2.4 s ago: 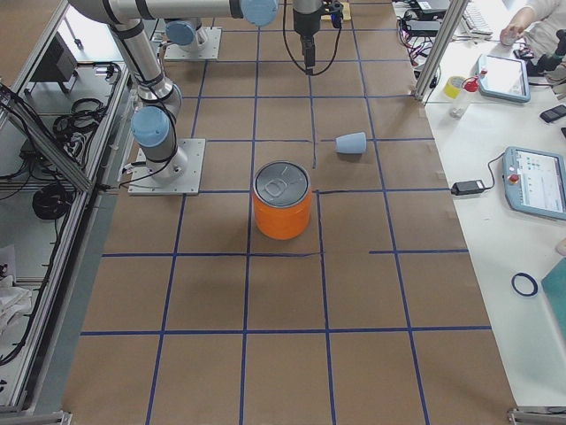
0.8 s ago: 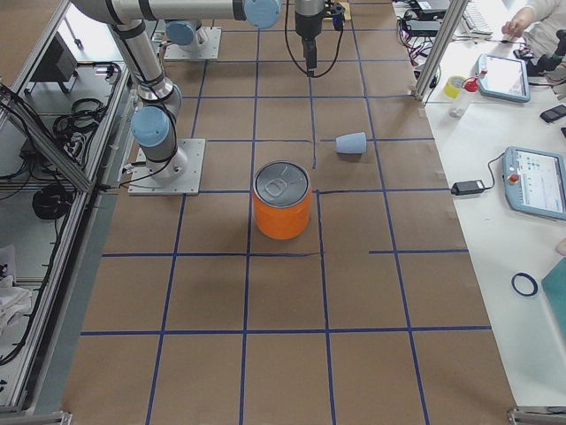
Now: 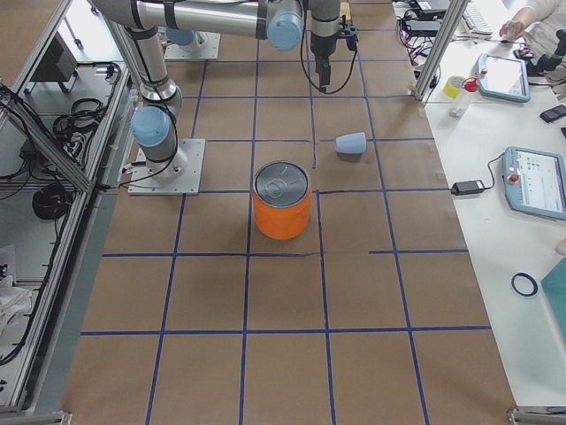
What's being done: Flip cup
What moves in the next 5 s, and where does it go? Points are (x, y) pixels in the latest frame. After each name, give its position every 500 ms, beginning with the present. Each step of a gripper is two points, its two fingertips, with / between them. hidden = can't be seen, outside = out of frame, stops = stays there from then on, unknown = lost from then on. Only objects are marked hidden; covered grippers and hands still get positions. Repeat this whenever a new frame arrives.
light blue cup: (351, 143) (351, 143) (352, 142) (352, 142) (352, 141) (352, 129) (353, 110) (354, 90) (348, 78) (337, 74) (332, 75)
robot's right gripper: (330, 85)/(333, 102) (346, 113)/(347, 130) (347, 128)/(345, 144) (349, 136)/(347, 152) (353, 136)/(352, 152) (361, 137)/(360, 151) (364, 122)/(364, 135) (359, 88)/(362, 101) (349, 79)/(357, 88) (335, 73)/(350, 75) (322, 75)/(338, 72)

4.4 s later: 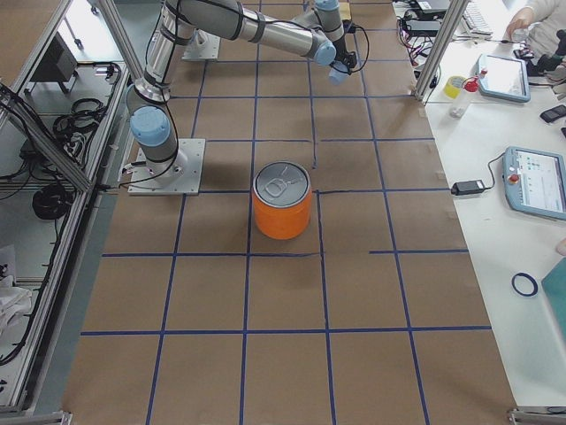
light blue cup: (338, 73) (333, 75) (327, 76) (322, 77) (323, 76) (322, 75) (322, 74) (323, 74) (323, 74) (324, 72) (325, 69)
robot's left gripper: outside outside outside outside (309, 10)/(313, 5) (316, 26)/(318, 18) (323, 45)/(323, 33) (328, 59)/(328, 44) (326, 67)/(327, 53) (324, 71)/(325, 59) (327, 63)/(327, 62)
robot's right gripper: (337, 73)/(351, 77) (324, 75)/(340, 72) (316, 80)/(331, 75) (312, 79)/(331, 74) (313, 67)/(332, 62) (323, 59)/(345, 59) (338, 69)/(352, 81) (327, 65)/(328, 82) (314, 69)/(313, 86) (313, 67)/(311, 84) (310, 63)/(308, 80)

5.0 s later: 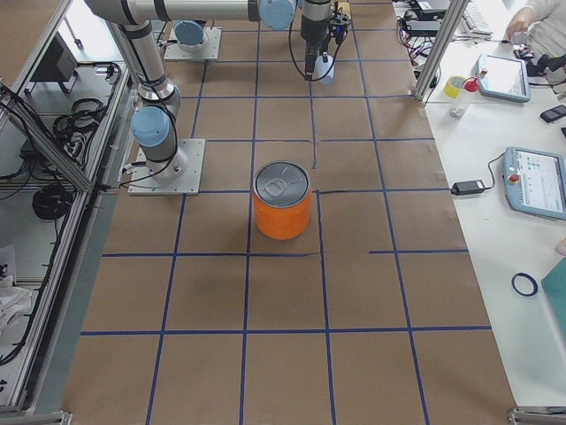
light blue cup: (325, 70) (335, 50) (344, 35) (345, 32) (337, 30) (337, 31) (337, 33) (336, 34) stops
robot's left gripper: (327, 64)/(327, 62) (334, 46)/(334, 45) (348, 31)/(348, 31) (346, 34)/(347, 34) (336, 33)/(335, 34) (337, 33)/(337, 34) (336, 36)/(336, 37) (335, 36)/(335, 36) (336, 30)/(335, 36) (331, 8)/(328, 19) outside

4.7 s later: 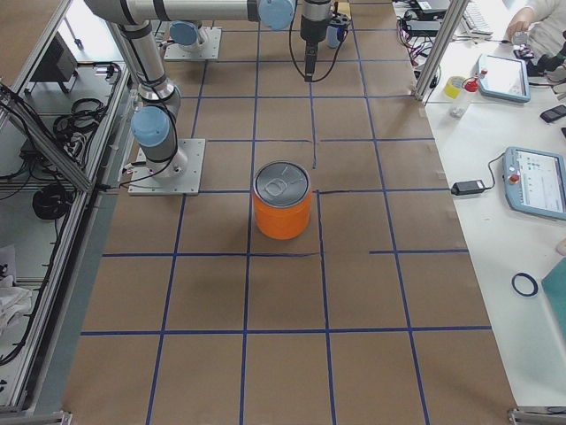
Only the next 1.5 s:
robot's left gripper: outside/(320, 9) outside outside outside

